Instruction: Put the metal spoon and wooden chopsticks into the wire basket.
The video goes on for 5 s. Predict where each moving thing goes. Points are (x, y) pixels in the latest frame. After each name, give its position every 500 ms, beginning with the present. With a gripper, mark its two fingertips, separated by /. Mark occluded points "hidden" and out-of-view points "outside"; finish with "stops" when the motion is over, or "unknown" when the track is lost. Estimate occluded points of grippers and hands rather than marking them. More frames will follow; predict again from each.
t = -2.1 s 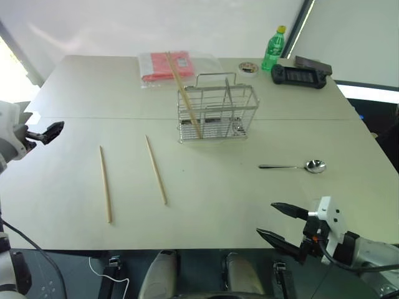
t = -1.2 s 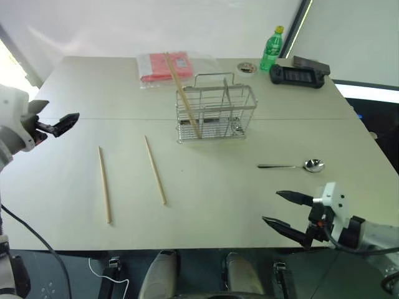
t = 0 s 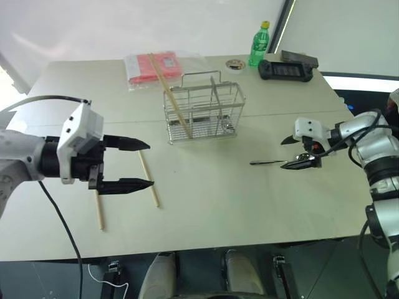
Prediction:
metal spoon: (285, 161) (285, 161) (285, 161) (284, 161) (282, 161) (237, 126) (222, 55) (215, 62) (215, 76) (221, 94) (223, 94)
left gripper: (150, 147)/(154, 183) (160, 148)/(163, 184) (161, 139)/(164, 176) (161, 133)/(165, 168) (161, 129)/(165, 164) (156, 120)/(163, 154) (159, 111)/(167, 144) (153, 105)/(163, 137) (147, 98)/(160, 130) (140, 96)/(154, 125) (118, 108)/(137, 127)
right gripper: (281, 144)/(280, 167) (279, 158)/(279, 164) (278, 160)/(278, 163) (279, 156)/(279, 166) (281, 159)/(280, 163) (235, 123)/(234, 126) (221, 58)/(218, 62) (215, 65)/(211, 68) (222, 67)/(210, 70) (237, 74)/(216, 80) (243, 102)/(230, 121)

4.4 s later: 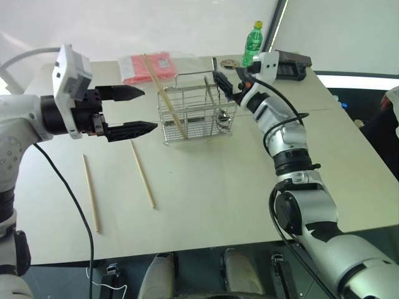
metal spoon: (220, 93) (223, 94) (225, 95) (230, 95) (231, 95) stops
wooden chopstick: (91, 193) (93, 192) (96, 190) (99, 188) (100, 187) (102, 186) (90, 126) (127, 37) (172, 44) (178, 59) (176, 73)
wooden chopstick: (142, 174) (144, 173) (147, 172) (150, 171) stops
left gripper: (145, 93)/(158, 125) (122, 105)/(141, 127) (99, 117)/(124, 128) (87, 137)/(113, 143) (89, 151)/(115, 156) (95, 156)/(100, 157) (77, 100)/(82, 102) (107, 0)/(111, 0) (166, 4)/(170, 4) (168, 24)/(175, 26) (147, 61)/(162, 64)
right gripper: (236, 68)/(213, 72) (241, 96)/(228, 113) (247, 124)/(242, 154) (248, 134)/(245, 168) (245, 141)/(242, 176) (246, 139)/(241, 172) (249, 141)/(244, 174) (254, 141)/(247, 172) (258, 139)/(248, 170) (259, 137)/(248, 167) (257, 134)/(245, 164)

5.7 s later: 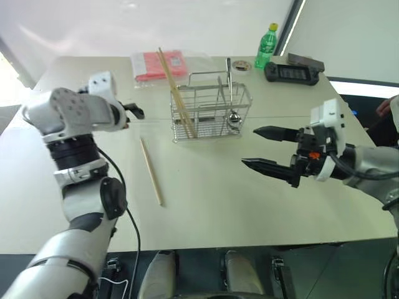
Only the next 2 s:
wooden chopstick: (151, 171) (150, 172) (150, 172) (122, 104) (148, 35)
left gripper: (118, 112)/(143, 118) (131, 131)/(148, 135) (142, 144)/(149, 146) (110, 78)/(115, 80) (137, 13)/(142, 14)
right gripper: (253, 131)/(241, 159) (254, 132)/(241, 160) (254, 134)/(241, 162) (255, 135)/(243, 163) (262, 130)/(248, 157)

